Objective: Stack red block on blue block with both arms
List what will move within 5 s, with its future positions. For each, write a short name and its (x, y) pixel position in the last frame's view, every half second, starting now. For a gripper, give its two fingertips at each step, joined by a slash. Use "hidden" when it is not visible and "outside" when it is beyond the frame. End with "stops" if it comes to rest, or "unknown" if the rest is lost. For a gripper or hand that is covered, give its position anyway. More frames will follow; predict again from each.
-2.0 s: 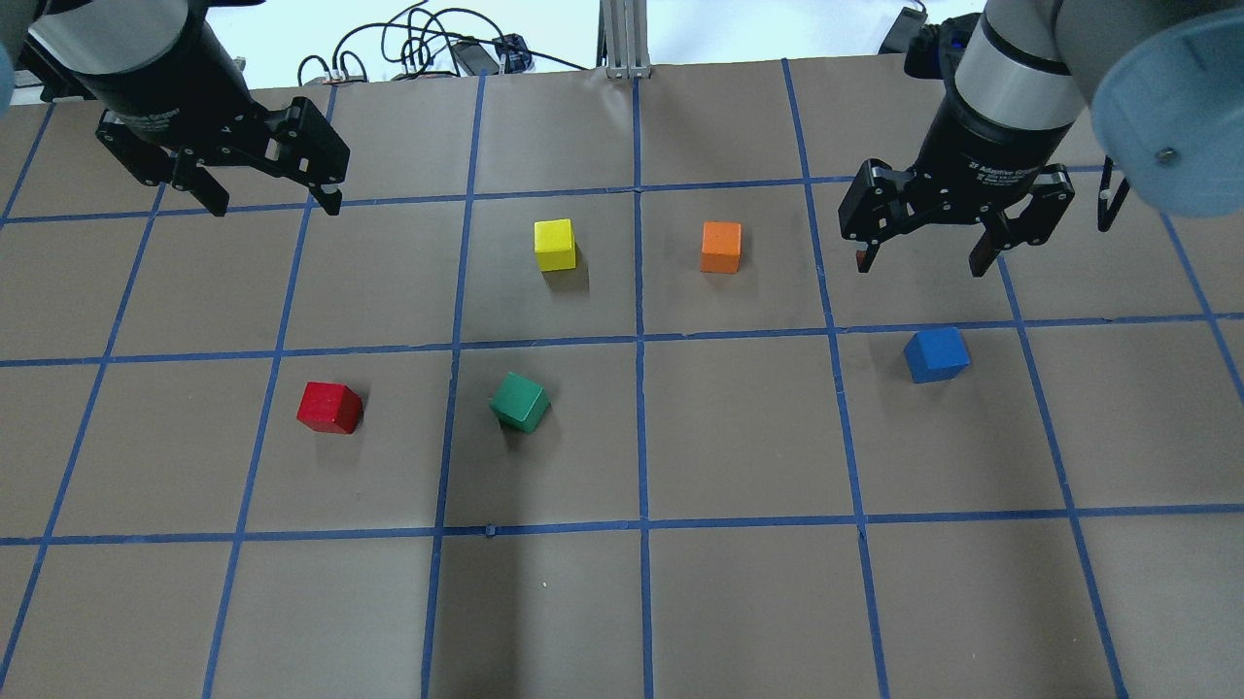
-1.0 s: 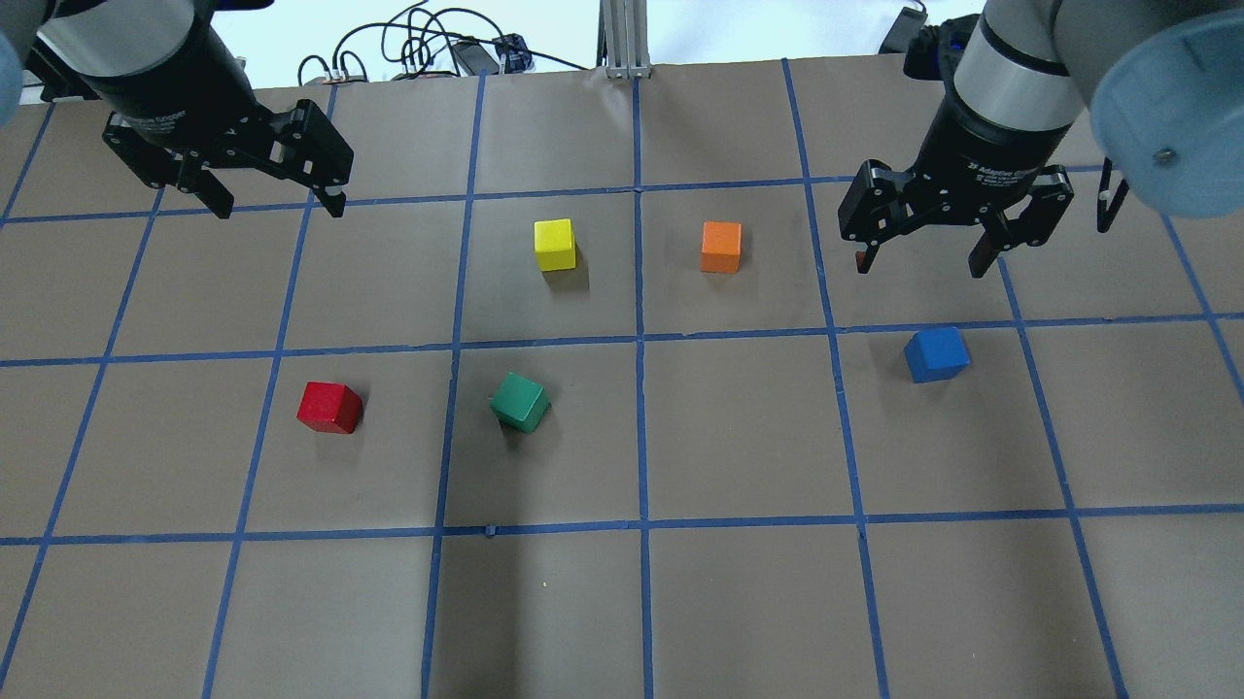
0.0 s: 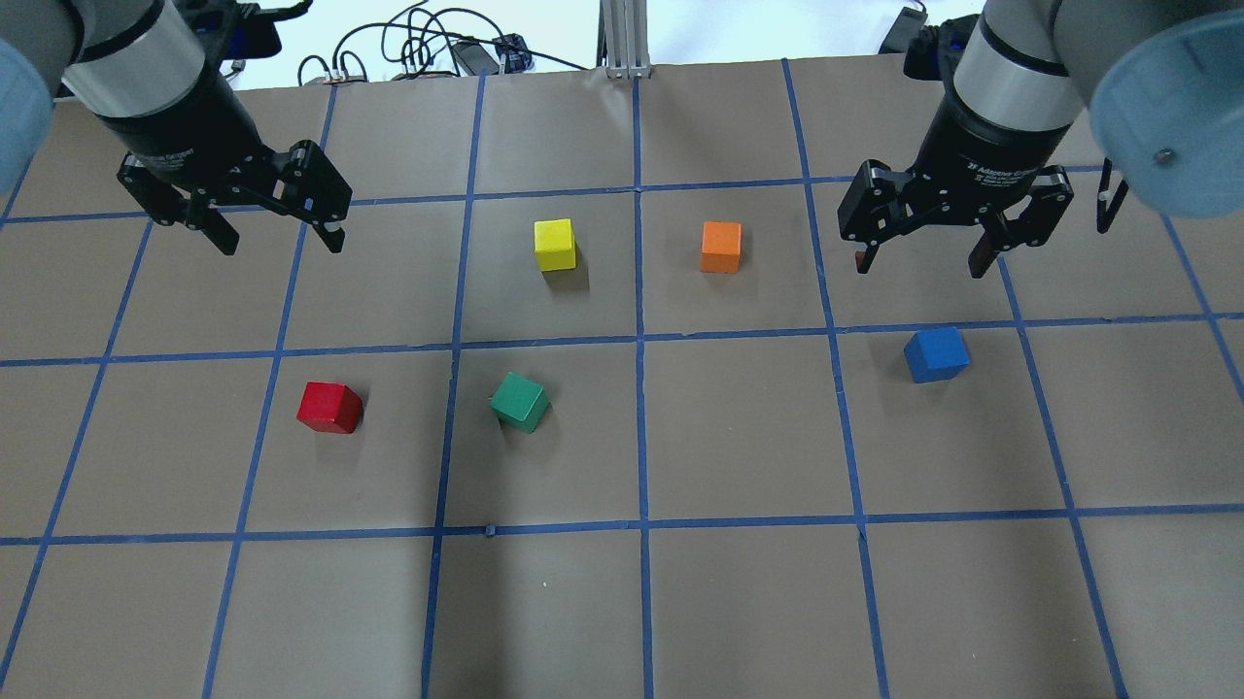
red block: (330, 408) (330, 408) (331, 407) (346, 392) (362, 378) (377, 363) (518, 359) (629, 385) (678, 409) (687, 409) (695, 408)
robot's left gripper: (238, 254)/(333, 250) (255, 326)/(333, 324) (271, 384)/(340, 385) (293, 406)/(357, 410) (307, 396)/(348, 400) (355, 357)/(395, 359) (507, 335)/(550, 333) (622, 389)/(665, 382) (654, 404)/(697, 396) (598, 355)/(671, 337) (435, 293)/(519, 288)
robot's right gripper: (864, 265)/(968, 270) (864, 265)/(968, 270) (863, 270)/(967, 275) (863, 273)/(967, 278) (863, 274)/(967, 278) (863, 273)/(967, 278) (863, 274)/(966, 279) (862, 279)/(965, 283) (862, 279)/(966, 284) (863, 283)/(966, 288) (873, 303)/(975, 307)

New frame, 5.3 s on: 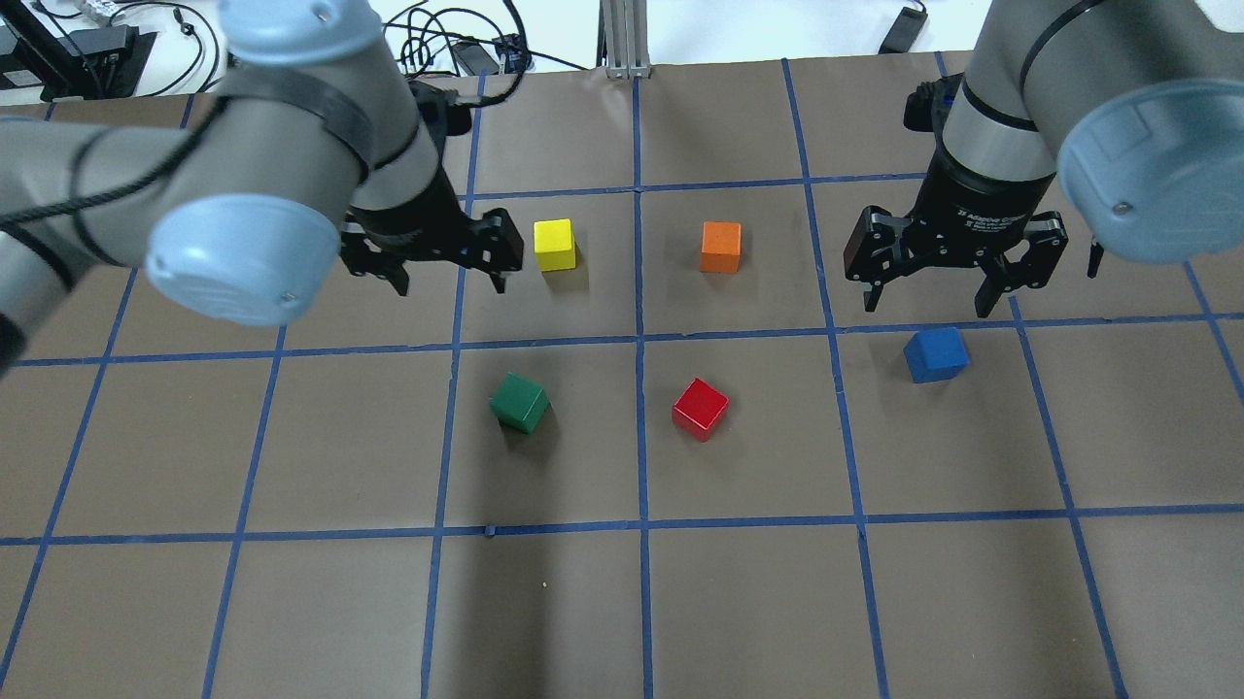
red block: (700, 408) (700, 408) (700, 408) (700, 408) (700, 408) (700, 408) (699, 402) (699, 390) (698, 377) (761, 345) (859, 303)
robot's left gripper: (331, 248)/(428, 248) (270, 205)/(373, 209) stops
robot's right gripper: (865, 301)/(965, 312) (791, 318)/(879, 337) (721, 337)/(798, 358) (695, 348)/(766, 373) (687, 366)/(755, 392) (682, 378)/(749, 405) (676, 387)/(740, 414) (672, 407)/(724, 430) (671, 397)/(710, 415) (714, 324)/(758, 335) (835, 270)/(884, 274)

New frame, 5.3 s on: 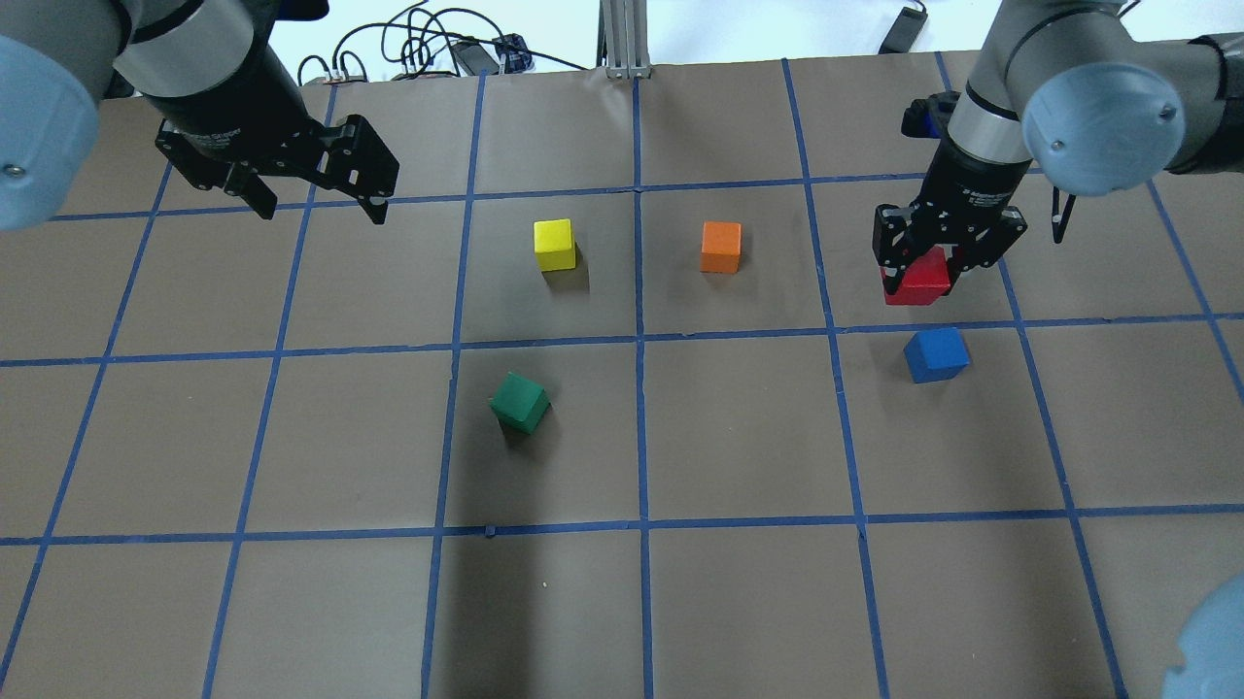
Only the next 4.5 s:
red block: (917, 278) (937, 306) (958, 335) stops
robot's right gripper: (891, 287)/(937, 287) (937, 335)/(982, 332) (942, 351)/(986, 347) (940, 350)/(984, 346) (937, 349)/(980, 345) (934, 348)/(982, 344) (929, 341)/(1004, 334) (966, 303)/(1051, 293) (929, 272)/(1035, 267) (868, 283)/(976, 280)

